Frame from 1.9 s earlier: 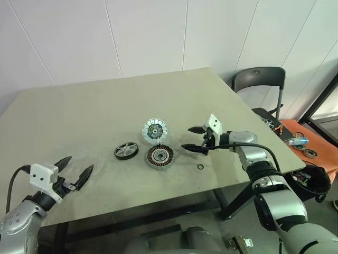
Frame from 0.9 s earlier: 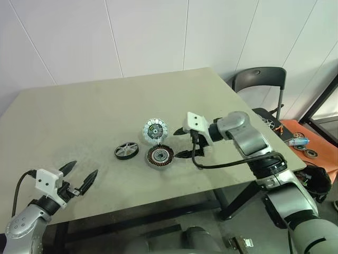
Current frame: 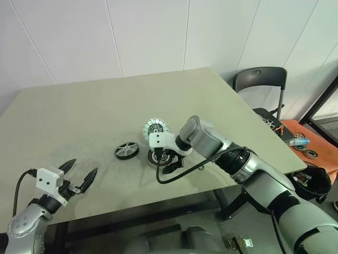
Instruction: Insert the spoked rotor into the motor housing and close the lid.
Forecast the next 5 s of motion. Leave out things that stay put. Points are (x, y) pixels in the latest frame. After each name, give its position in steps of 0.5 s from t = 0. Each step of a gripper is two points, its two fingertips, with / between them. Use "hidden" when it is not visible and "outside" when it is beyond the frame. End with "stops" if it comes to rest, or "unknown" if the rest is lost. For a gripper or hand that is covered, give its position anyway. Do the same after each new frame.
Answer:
motor housing with copper coils: (160, 157) (159, 158) (150, 161) (146, 163) (145, 165) (144, 168) stops
round silver lid with circuit board: (155, 131) (154, 132) (144, 136) (141, 138) (140, 139) (139, 140) stops
small dark metal ring: (201, 167) (201, 167) (201, 167) hidden hidden hidden (201, 167) hidden (203, 168) (203, 168) (193, 165)
left gripper: (77, 159)/(98, 168) (79, 153)/(101, 162) (80, 149)/(103, 158) (80, 150)/(103, 159) (78, 151)/(101, 160) (77, 153)/(100, 161) (78, 151)/(100, 160) (80, 149)/(102, 158) (94, 163)/(112, 178) stops
right gripper: (158, 152)/(162, 173) (158, 152)/(161, 169) (149, 156)/(153, 172) (146, 158)/(150, 175) (145, 159)/(148, 178) (144, 160)/(147, 183) (158, 126)/(158, 150) (192, 148)/(193, 168) (200, 160)/(201, 179) (201, 164)/(201, 175) (191, 161)/(192, 168)

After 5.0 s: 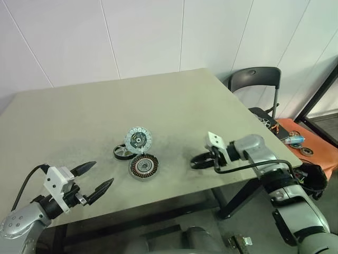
small dark metal ring: (193, 165) (156, 154) (145, 165) (143, 168) stops
right gripper: (191, 161)/(192, 168) (155, 151)/(155, 156) (144, 161)/(144, 166) (142, 164)/(142, 169) (142, 164)/(142, 169) (140, 164)/(140, 170) (136, 156)/(135, 167) (133, 153)/(132, 163) (137, 160)/(137, 166) (137, 162)/(137, 165) (137, 163)/(138, 165)

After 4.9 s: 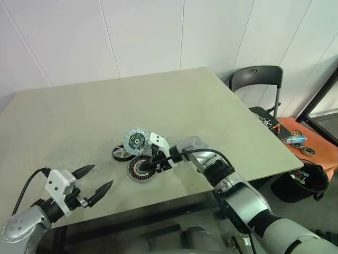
spoked rotor with black rim: (125, 151) (125, 151) (125, 151) (125, 151) (125, 151) (125, 151) (127, 151) (129, 151) (130, 151) (130, 151) (107, 149)
left gripper: (95, 165)/(113, 180) (96, 162)/(114, 178) (91, 163)/(109, 173) (86, 164)/(104, 167) (85, 167)/(101, 164) (106, 155)/(111, 147) (114, 155)/(116, 143) (119, 157)/(120, 143) (122, 157)/(123, 147) (124, 157)/(125, 152) (100, 156)/(101, 151)
right gripper: (139, 166)/(140, 169) (129, 149)/(129, 151) (138, 147)/(138, 153) (148, 146)/(148, 155) (160, 143)/(163, 160) (161, 142)/(165, 164) (161, 142)/(165, 165) (160, 141)/(165, 164) (159, 140)/(163, 164) stops

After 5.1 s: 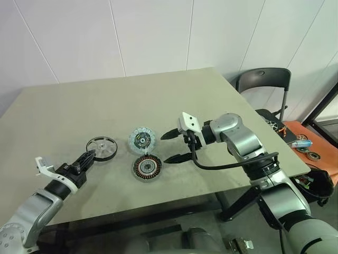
round silver lid with circuit board: (142, 141) (142, 141) (142, 141) (142, 141) (142, 141) (142, 141) (152, 140) (149, 140) stops
spoked rotor with black rim: (102, 149) (136, 152) (144, 159) (146, 161) (145, 162) (147, 165) (144, 166) (142, 167) stops
left gripper: (94, 156)/(95, 150) (127, 158)/(128, 153) (135, 163)/(138, 158) (137, 164)/(140, 159) (136, 165)/(140, 161) (135, 166)/(142, 156) (138, 160)/(143, 155) (105, 146)/(124, 155) (84, 150)/(104, 160) (76, 153)/(97, 163) (76, 153)/(97, 163)
right gripper: (160, 139)/(163, 161) (166, 137)/(168, 159) (165, 137)/(168, 159) (165, 137)/(168, 159) (165, 137)/(167, 159) (164, 137)/(166, 159) (163, 137)/(165, 159) (158, 139)/(160, 157) (148, 154)/(148, 162) (145, 160)/(149, 167) (147, 159)/(163, 173)

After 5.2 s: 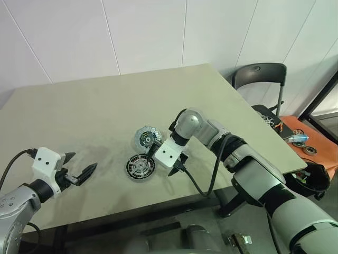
motor housing with copper coils: (140, 168) (138, 169) (135, 171) (128, 168) (125, 168) stops
round silver lid with circuit board: (148, 140) (149, 143) (151, 147) (150, 148) (148, 148) (148, 148) (145, 148) (141, 149) (134, 153) (130, 158) (125, 163)
spoked rotor with black rim: (140, 167) (138, 168) (135, 169) (128, 167) (125, 167) (125, 167) (125, 167) (125, 167) hidden hidden hidden
left gripper: (76, 153)/(97, 163) (74, 152)/(96, 162) (73, 151)/(95, 161) (73, 150)/(95, 159) (75, 152)/(97, 161) (78, 159)/(99, 167) (80, 163)/(101, 171) (84, 163)/(105, 171) (86, 165)/(106, 173) (86, 168)/(107, 177) (87, 171)/(107, 180)
right gripper: (148, 159)/(168, 176) (143, 161)/(158, 177) (138, 163)/(147, 179) (130, 160)/(136, 178) (130, 132)/(133, 150) (150, 112)/(148, 123) (164, 144)/(165, 147) (148, 143)/(149, 148) (134, 146)/(135, 150) (124, 150)/(124, 153) (113, 153)/(113, 156)

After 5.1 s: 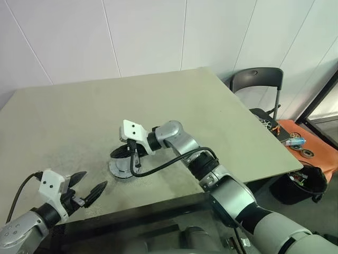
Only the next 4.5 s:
left gripper: (87, 171)/(107, 181) (83, 178)/(104, 187) (85, 177)/(105, 187) (84, 178)/(105, 187) (87, 176)/(107, 185) (89, 178)/(110, 188) (89, 185)/(109, 195) (89, 188)/(109, 200) (91, 187)/(111, 199) (91, 185)/(111, 197)
right gripper: (110, 154)/(111, 157) (117, 153)/(117, 171) (120, 153)/(118, 176) (122, 153)/(120, 174) stops

